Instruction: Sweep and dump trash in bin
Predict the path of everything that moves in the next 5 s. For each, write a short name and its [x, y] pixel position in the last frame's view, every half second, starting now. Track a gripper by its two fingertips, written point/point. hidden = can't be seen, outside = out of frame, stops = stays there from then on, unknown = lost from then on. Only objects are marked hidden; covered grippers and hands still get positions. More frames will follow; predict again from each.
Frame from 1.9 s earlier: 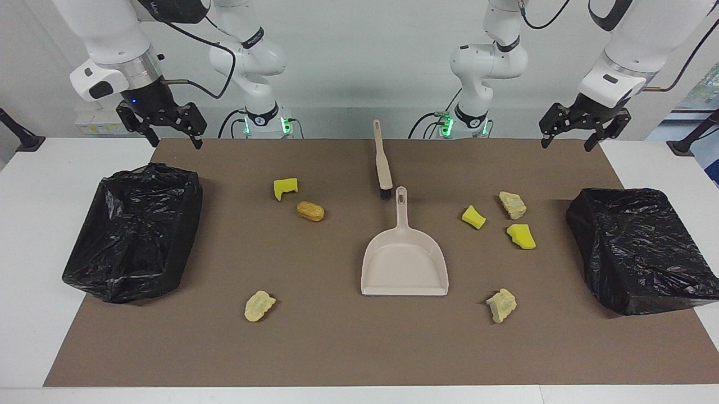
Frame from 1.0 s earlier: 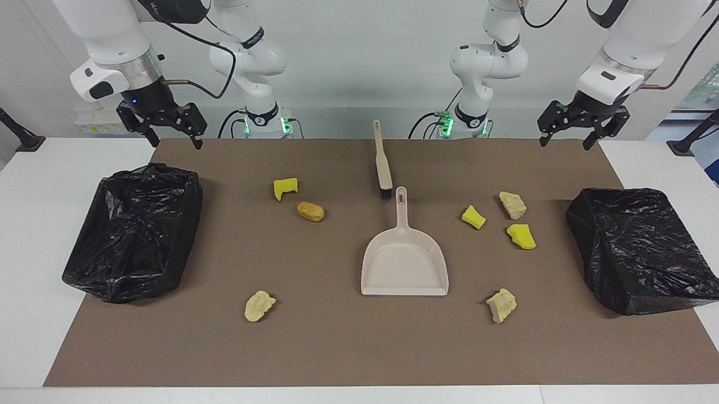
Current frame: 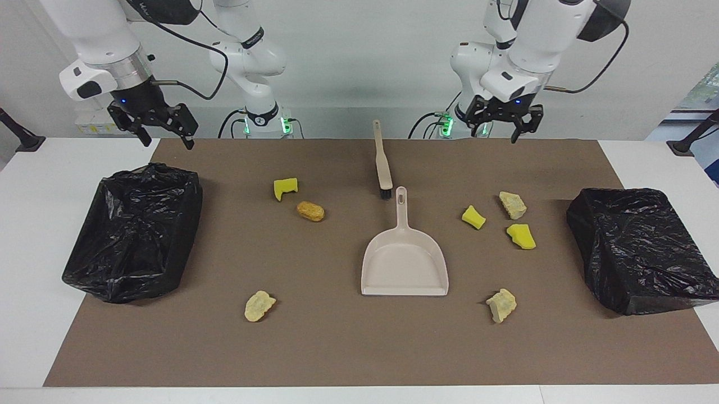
beige hand brush: [382, 162] [382, 162] [382, 162] [382, 162] [382, 162] [382, 162] hidden hidden hidden [418, 155] [418, 157]
robot's left gripper: [478, 135]/[515, 141] [407, 134]/[439, 137] [375, 136]/[403, 137] [370, 140]/[394, 139] [368, 141]/[387, 141] [373, 141]/[380, 141] [386, 136]/[393, 136] [397, 135]/[404, 135] [409, 142]/[416, 143] [418, 147]/[438, 150] [415, 147]/[435, 150]
robot's right gripper: [150, 144]/[189, 147] [181, 164]/[220, 164] [234, 187]/[270, 187] [287, 188]/[322, 190] [329, 187]/[362, 193] [367, 188]/[396, 198] [382, 197]/[411, 207] [386, 199]/[415, 208] [384, 208]/[411, 214] [387, 205]/[404, 209] [387, 203]/[402, 204]

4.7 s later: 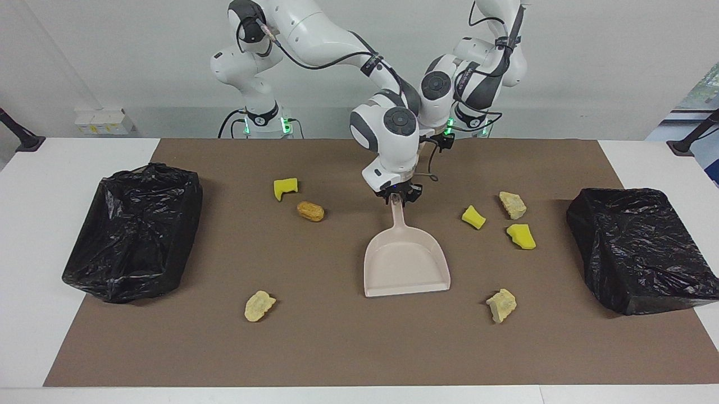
beige dustpan: [404, 252] [404, 252] [404, 252] [393, 254] [377, 257] [363, 248] [353, 235] [348, 228] [347, 224] [348, 219] [351, 214]
beige hand brush: [418, 155] [418, 160] [418, 165] [453, 191] [506, 231] [516, 278] [523, 315] [517, 303] [509, 259] [504, 223] [513, 207]
pale croissant piece: [501, 304] [501, 304] [501, 304] [501, 304] [501, 304] [501, 304] [501, 304] [496, 292] [482, 257] [472, 232] [473, 228]
robot's left gripper: [417, 148]/[438, 151] [413, 147]/[432, 151] [417, 148]/[425, 150] [448, 159]/[456, 161] [508, 199]/[518, 202] [529, 263]/[540, 267] [537, 291]/[547, 296] [539, 287]/[549, 293] [531, 235]/[538, 241] [524, 195]/[531, 201] [537, 175]/[546, 178]
robot's right gripper: [388, 203]/[403, 205] [386, 204]/[401, 203] [385, 204]/[401, 204] [386, 203]/[396, 202] [345, 206]/[355, 202] [309, 214]/[316, 206] [299, 218]/[303, 208] [296, 216]/[298, 207] [296, 212]/[299, 203] [297, 215]/[297, 206] [305, 213]/[304, 204]

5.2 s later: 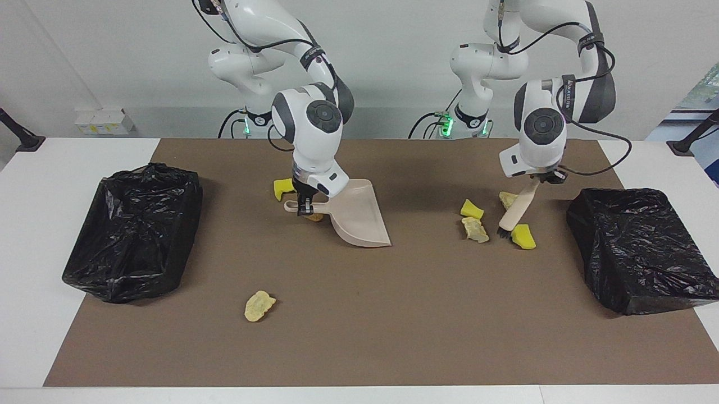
beige hand brush: [520, 203] [535, 206] [495, 204] [465, 200] [405, 193] [380, 183] [406, 161] [410, 164] [399, 181] [383, 187] [373, 184]
small yellow-green sponge piece: [472, 210] [472, 210] [461, 209] [441, 206] [400, 201] [386, 199] [403, 196] [414, 195] [399, 206] [383, 220] [371, 220]
large yellow sponge piece: [521, 236] [521, 236] [485, 233] [456, 229] [395, 229] [374, 226] [371, 224] [372, 224] [370, 223] [366, 226] [355, 226]
striped croissant piece: [512, 204] [512, 204] [478, 200] [451, 194] [411, 190] [399, 190] [394, 191] [397, 190] [388, 192] [367, 198] [355, 200]
pale croissant piece: [475, 229] [475, 229] [459, 227] [437, 223] [381, 221] [360, 219] [357, 219] [358, 219] [356, 220] stops
robot's left gripper: [540, 174]/[549, 175] [527, 180]/[536, 179] [488, 181]/[497, 180] [428, 169]/[435, 168] [383, 168]/[391, 169] [374, 150]/[382, 151] [389, 135]/[396, 133] [390, 148]/[396, 144] [379, 164]/[385, 160] [359, 169]/[366, 167] [358, 151]/[365, 149]

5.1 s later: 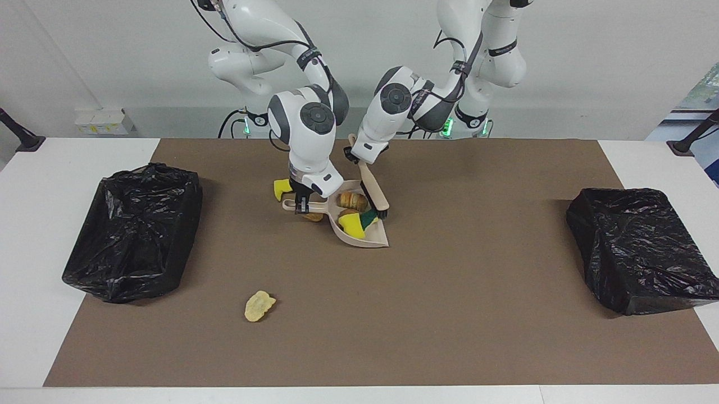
beige dustpan: [351, 212] [357, 217] [361, 220] [361, 215] [357, 211] [353, 213] [350, 215] [343, 214] [326, 214] [261, 215] [163, 213]
beige hand brush: [371, 183] [382, 165] [393, 151] [406, 176] [397, 191] [386, 190] [381, 184] [387, 164] [392, 142] [388, 140] [384, 142]
small yellow-green sponge piece: [368, 219] [392, 220] [407, 220] [402, 217] [388, 213] [375, 210] [370, 209] [366, 207] [353, 206] [288, 209] [190, 209]
large yellow sponge piece: [353, 226] [358, 231] [362, 235] [363, 230] [361, 227] [355, 228] [351, 230] [343, 230] [325, 231] [256, 233] [154, 231]
striped croissant piece: [353, 201] [361, 205] [366, 208] [366, 203] [362, 200] [354, 200] [349, 202] [342, 200] [326, 200] [264, 200] [171, 197]
pale croissant piece: [349, 220] [356, 224] [359, 227] [360, 222] [357, 219] [351, 220] [348, 221] [341, 221] [324, 221] [259, 222] [162, 218]
robot's left gripper: [360, 146]/[368, 144] [370, 139]/[378, 137] [379, 124]/[387, 123] [415, 167]/[423, 166] [399, 178]/[407, 178] [373, 165]/[381, 166] [374, 151]/[382, 151] [380, 131]/[389, 131] [380, 120]/[387, 119] [376, 124]/[383, 123] [375, 127]/[383, 126]
robot's right gripper: [303, 216]/[303, 207] [310, 219]/[311, 210] [306, 220]/[307, 211] [304, 216]/[305, 207] [306, 213]/[306, 204] [300, 214]/[300, 205] [294, 217]/[295, 208] [286, 221]/[287, 211] [256, 219]/[257, 209] [164, 223]/[168, 213] [84, 204]/[90, 194]

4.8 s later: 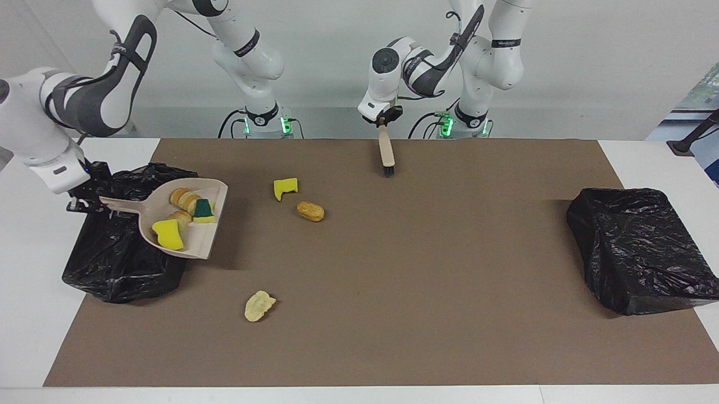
beige dustpan: [178, 215] [137, 208] [108, 204] [102, 202] [107, 201] [137, 205] [222, 221] [293, 239] [330, 248] [370, 246] [384, 249]
small yellow-green sponge piece: [203, 211] [166, 206] [150, 212] [165, 211] stops
large yellow sponge piece: [167, 233] [130, 228] [112, 230] [131, 240] [147, 246] [157, 246] stops
striped croissant piece: [184, 200] [147, 192] [121, 191] [142, 201] [154, 206] hidden [156, 206] stops
pale croissant piece: [176, 221] [136, 213] [105, 211] [129, 223] [143, 229] hidden [156, 228] stops
robot's left gripper: [376, 126]/[383, 125] [370, 129]/[390, 128] [390, 151]/[417, 151] [454, 180]/[483, 181] [511, 176]/[547, 179] [537, 146]/[578, 150] [539, 139]/[580, 143] [543, 139]/[583, 143] stops
robot's right gripper: [111, 213]/[116, 203] [59, 196]/[66, 186] [27, 187]/[33, 177] [15, 183]/[21, 171] [7, 170]/[14, 158] [48, 186]/[54, 175] [155, 197]/[161, 187] [239, 196]/[248, 189] [303, 193]/[314, 190] [366, 192]/[377, 192] [379, 200]/[397, 201]

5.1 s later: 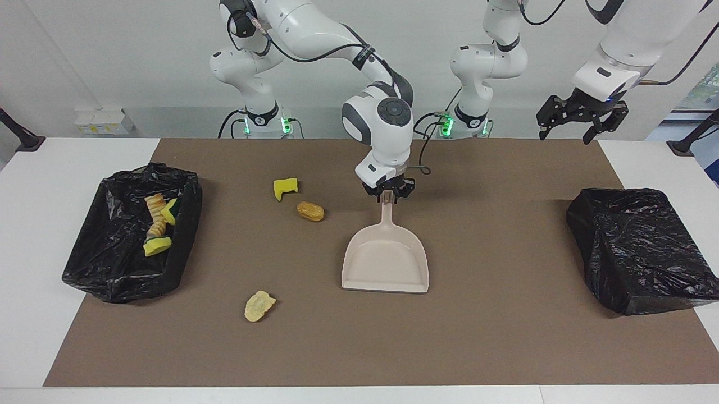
beige dustpan: [385, 250] [385, 250] [385, 250] [385, 250] [385, 250] [385, 250] [385, 250] [383, 251] [383, 252] [395, 242] [387, 228]
beige hand brush: hidden hidden [381, 145] [381, 145] [381, 145] [380, 145] [377, 145] [367, 148] [347, 155] [318, 158] [277, 176]
robot's left gripper: [545, 137]/[585, 141] [545, 137]/[585, 141] [540, 137]/[581, 141] [505, 153]/[545, 159] [423, 185]/[457, 191] [376, 203]/[406, 209] [372, 204]/[401, 209] [377, 208]/[393, 211] [389, 209]/[399, 212] [424, 198]/[433, 204] [425, 195]/[431, 203]
robot's right gripper: [378, 198]/[401, 199] [376, 170]/[405, 172] [367, 135]/[394, 137] [369, 122]/[391, 124] [367, 121]/[386, 124] [369, 118]/[386, 120] [371, 120]/[382, 121] [372, 124]/[379, 125] [352, 130]/[359, 131] [317, 130]/[325, 131] [267, 151]/[275, 151]

